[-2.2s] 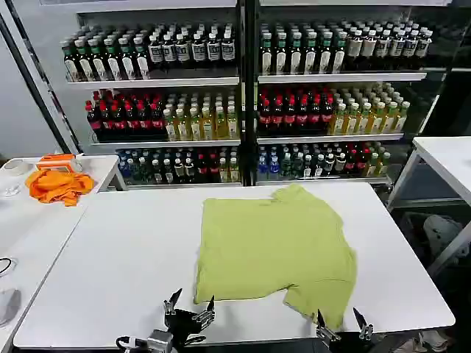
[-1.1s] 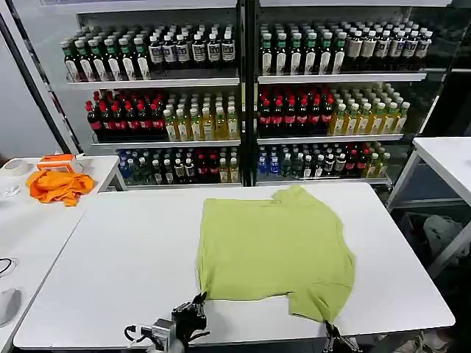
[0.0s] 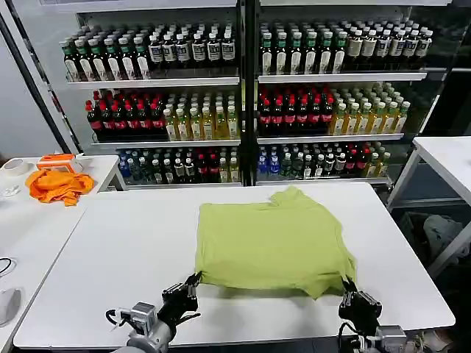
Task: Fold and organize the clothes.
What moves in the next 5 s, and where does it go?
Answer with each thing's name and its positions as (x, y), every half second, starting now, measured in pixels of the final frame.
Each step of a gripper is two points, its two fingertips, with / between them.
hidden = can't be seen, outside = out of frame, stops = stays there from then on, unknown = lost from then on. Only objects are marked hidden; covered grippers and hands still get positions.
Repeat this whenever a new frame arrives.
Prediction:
light green T-shirt: (274, 246) (273, 239) (273, 237) (273, 236) (273, 236) (273, 236) (273, 236) (273, 236) (274, 241) (272, 251) (267, 263)
left gripper: (199, 272)/(202, 273) (203, 264)/(205, 265) (205, 258)/(207, 259) (205, 252)/(208, 253) (200, 252)/(211, 252) (189, 257)/(216, 260) (199, 258)/(215, 259) (205, 262)/(208, 263) (206, 270)/(209, 270) (200, 284)/(203, 285) (183, 291)/(188, 293)
right gripper: (343, 277)/(347, 277) (342, 265)/(346, 264) (338, 255)/(343, 254) (333, 248)/(337, 247) (322, 246)/(334, 244) (327, 260)/(358, 256) (334, 270)/(361, 269) (343, 270)/(352, 270) (347, 274)/(350, 274) (350, 280)/(352, 280) (349, 294)/(356, 294)

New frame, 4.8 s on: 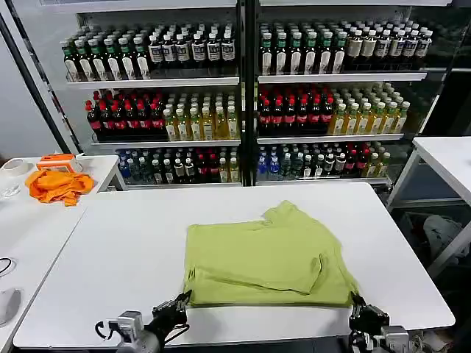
light green T-shirt: (269, 260) (265, 268) (265, 268) (265, 268) (265, 268) (265, 269) (264, 269) (263, 268) (261, 268) (261, 274) (261, 281)
left gripper: (189, 290)/(191, 292) (174, 293)/(183, 293) (152, 257)/(179, 257) (166, 231)/(193, 232) (174, 226)/(199, 228) (182, 228)/(199, 230) (191, 231)/(197, 232) (189, 229)/(192, 230) (185, 230)/(188, 231) (185, 243)/(188, 244) (186, 259)/(189, 260)
right gripper: (351, 293)/(355, 293) (345, 297)/(358, 295) (327, 254)/(359, 252) (303, 221)/(330, 220) (287, 210)/(305, 207) (283, 211)/(294, 208) (281, 212)/(286, 211) (287, 209)/(291, 207) (298, 206)/(301, 205) (310, 222)/(313, 222) (317, 244)/(321, 244)

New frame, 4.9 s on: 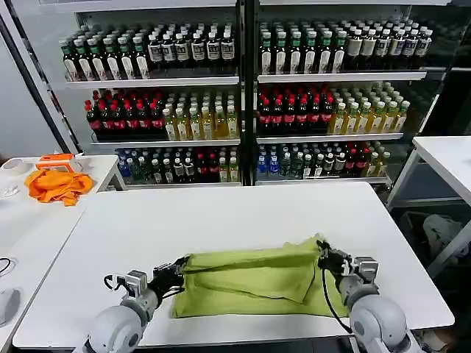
light green T-shirt: (261, 281) (261, 282) (261, 282) (261, 282) (261, 282) (261, 282) (220, 281) (179, 278) (202, 277) (213, 277) (213, 278)
left gripper: (186, 257)/(189, 259) (184, 262)/(191, 263) (173, 261)/(195, 264) (164, 270)/(193, 267) (175, 275)/(193, 271) (181, 276)/(187, 274) (140, 267)/(144, 267) (102, 246)/(105, 246) (160, 234)/(163, 234) (214, 238)/(217, 238) (205, 245)/(220, 240)
right gripper: (317, 241)/(321, 241) (317, 253)/(325, 253) (313, 259)/(336, 258) (314, 268)/(346, 267) (316, 271)/(349, 269) (319, 271)/(351, 270) (321, 269)/(354, 268) (323, 268)/(356, 266) (328, 271)/(361, 268) stops

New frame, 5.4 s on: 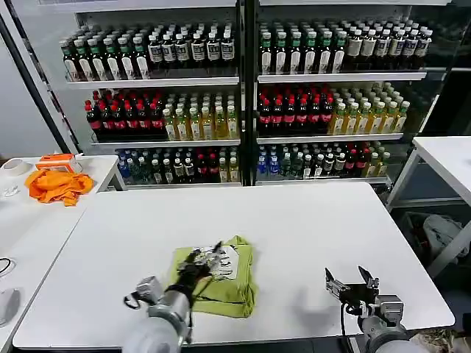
light green T-shirt: (213, 279) (213, 279) (213, 279) (214, 279) (206, 277) (198, 275) (138, 265) (120, 255) (194, 254) (227, 251) (249, 249)
left gripper: (197, 250)/(222, 242) (153, 265)/(180, 254) (169, 273)/(194, 263) (192, 259)/(197, 254) (180, 257)/(185, 254) (169, 255)/(172, 253) (110, 239)/(113, 238) (124, 243)/(130, 243) (219, 240)/(227, 239) (245, 221)/(261, 222) (234, 210)/(258, 210)
right gripper: (325, 268)/(358, 265) (325, 267)/(359, 265) (330, 269)/(364, 268) (332, 271)/(366, 270) (333, 271)/(367, 270) (333, 271)/(368, 270) (331, 269)/(366, 268) (331, 270)/(366, 269) (338, 271)/(373, 271) (336, 264)/(371, 262) (321, 252)/(354, 251)

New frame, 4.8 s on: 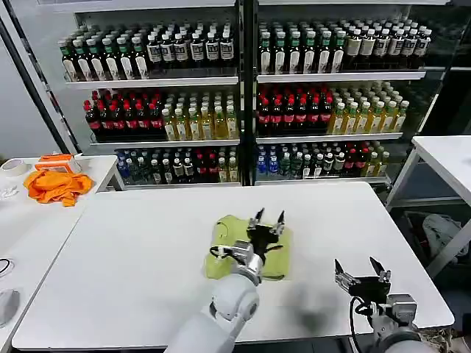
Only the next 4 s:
left gripper: (263, 209)/(283, 211) (177, 211)/(207, 209) (136, 222)/(168, 217) (126, 226)/(159, 221) (129, 230)/(162, 225) (136, 235)/(170, 232) (138, 239)/(172, 238) stops
right gripper: (336, 259)/(370, 257) (293, 238)/(322, 240) (276, 232)/(295, 232) (280, 230)/(286, 229) (278, 224)/(283, 224) (285, 222)/(304, 220) (299, 230)/(329, 226) (310, 238)/(344, 234) (314, 239)/(350, 235)

